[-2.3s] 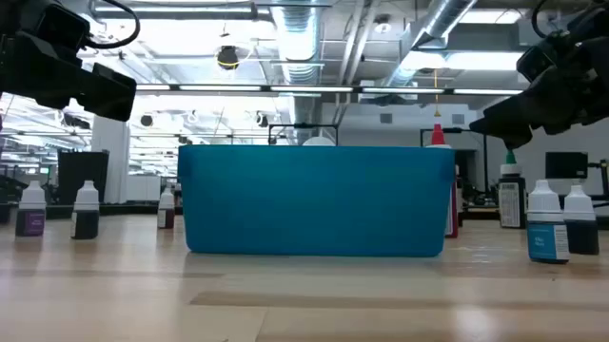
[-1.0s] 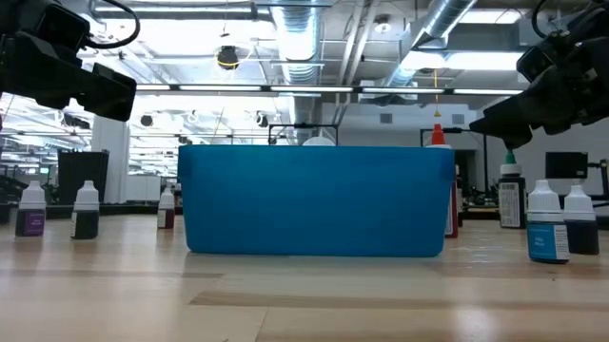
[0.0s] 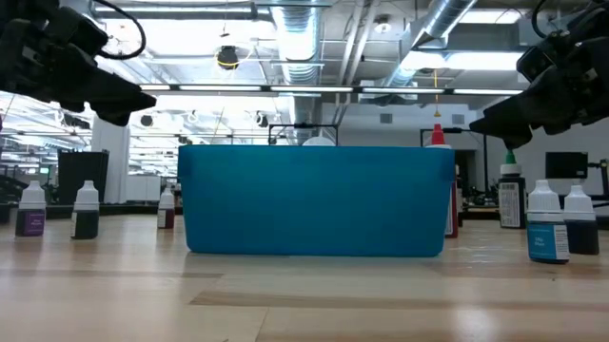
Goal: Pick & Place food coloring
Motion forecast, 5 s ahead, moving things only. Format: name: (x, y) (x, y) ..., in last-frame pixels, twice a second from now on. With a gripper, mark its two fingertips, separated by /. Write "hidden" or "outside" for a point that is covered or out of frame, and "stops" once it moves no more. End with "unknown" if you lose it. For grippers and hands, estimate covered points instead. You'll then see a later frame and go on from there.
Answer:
robot's left gripper: (156, 99)/(142, 90) (170, 85)/(164, 87) (224, 78)/(222, 84) (244, 105)/(242, 110) (257, 133)/(254, 138) (252, 154)/(248, 157) (250, 155)/(247, 158) (248, 156)/(244, 158) (252, 156)/(247, 158) (256, 162)/(249, 166) (255, 162)/(249, 166)

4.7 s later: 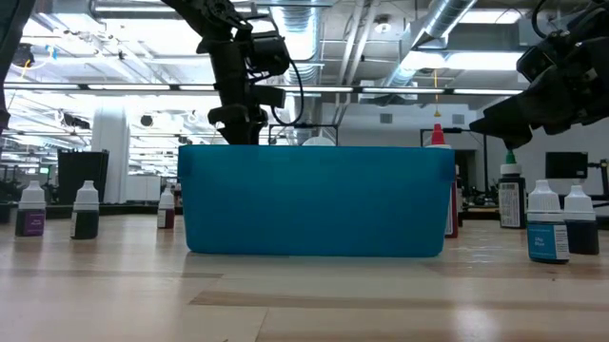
pink food coloring bottle: hidden hidden hidden hidden hidden hidden hidden hidden (284, 123) (292, 109) (303, 113)
robot's left gripper: (256, 163)/(249, 166) (255, 158)/(248, 162) (256, 157)/(249, 160) (255, 170)/(247, 174) (254, 182)/(246, 186) (254, 182)/(249, 186) (254, 176)/(249, 179) (268, 141)/(264, 142) (292, 112)/(285, 112) (295, 96)/(284, 96) (295, 86)/(282, 86)

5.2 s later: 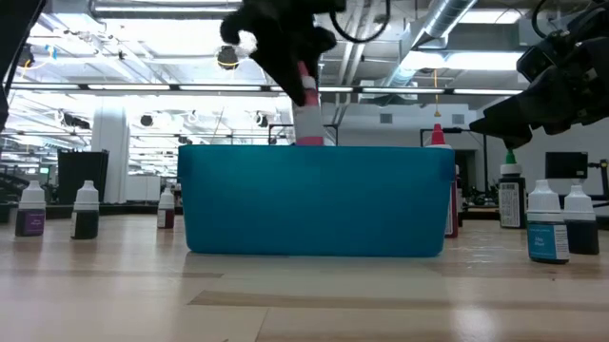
pink food coloring bottle: (307, 114) (309, 139) (311, 165) (313, 190) (310, 190) stops
robot's left gripper: (317, 104)/(306, 105) (333, 139)/(322, 143) (319, 161)/(309, 164) (316, 173)/(308, 176) (314, 172)/(306, 176) (315, 170)/(304, 176) (324, 158)/(313, 164) (309, 127)/(296, 130) (260, 111)/(247, 115) (213, 116)/(201, 122) (191, 116)/(180, 122)

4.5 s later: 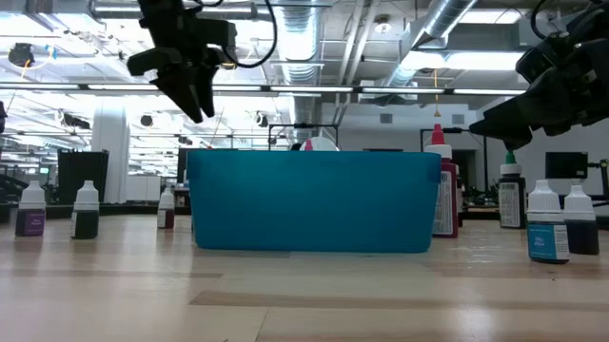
orange food coloring bottle: (210, 188) (210, 188) (210, 188) (210, 188) (210, 188) hidden hidden hidden hidden hidden (216, 164)
robot's left gripper: (213, 116)/(201, 122) (191, 116)/(180, 122) (194, 123)/(184, 130) (208, 138)/(200, 145) (214, 150)/(206, 155) (215, 151)/(207, 153) (217, 157)/(210, 157) (214, 179)/(206, 180) (214, 181)/(207, 182) (212, 181)/(206, 181) (221, 156)/(216, 155)

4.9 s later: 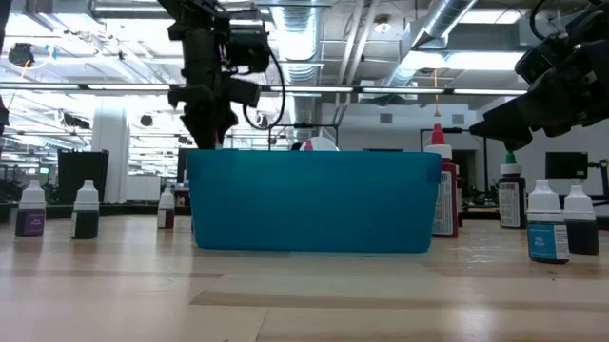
orange food coloring bottle: (215, 171) (220, 134) (230, 104) (254, 104) (279, 104) (278, 116) (279, 141) (280, 157) (281, 171) (281, 181) (280, 189)
robot's left gripper: (217, 164)/(212, 163) (229, 121)/(224, 120) (233, 95)/(227, 92) (254, 102)/(248, 99) (287, 102)/(282, 98) (283, 111)/(277, 108) (285, 133)/(280, 131) (279, 156)/(274, 155) (279, 166)/(275, 167) (283, 166)/(280, 166) (282, 176)/(280, 177)

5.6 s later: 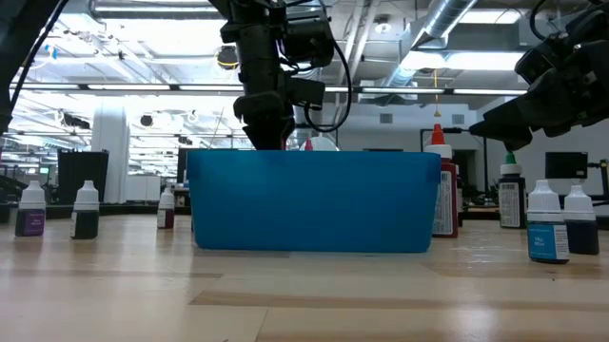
small white-capped dark red bottle: (166, 209) (166, 209) (166, 209) (166, 209) (166, 209) (166, 209) (166, 209) (167, 209) (170, 205) (183, 177) (199, 144)
robot's left gripper: (282, 176)/(278, 177) (280, 158)/(276, 159) (253, 123)/(240, 121) (201, 136)/(179, 138) (187, 169)/(165, 174) (184, 193)/(164, 200) (183, 208)/(164, 215) (180, 208)/(164, 214) (176, 210)/(170, 212) (188, 178)/(183, 179) (211, 129)/(207, 128)

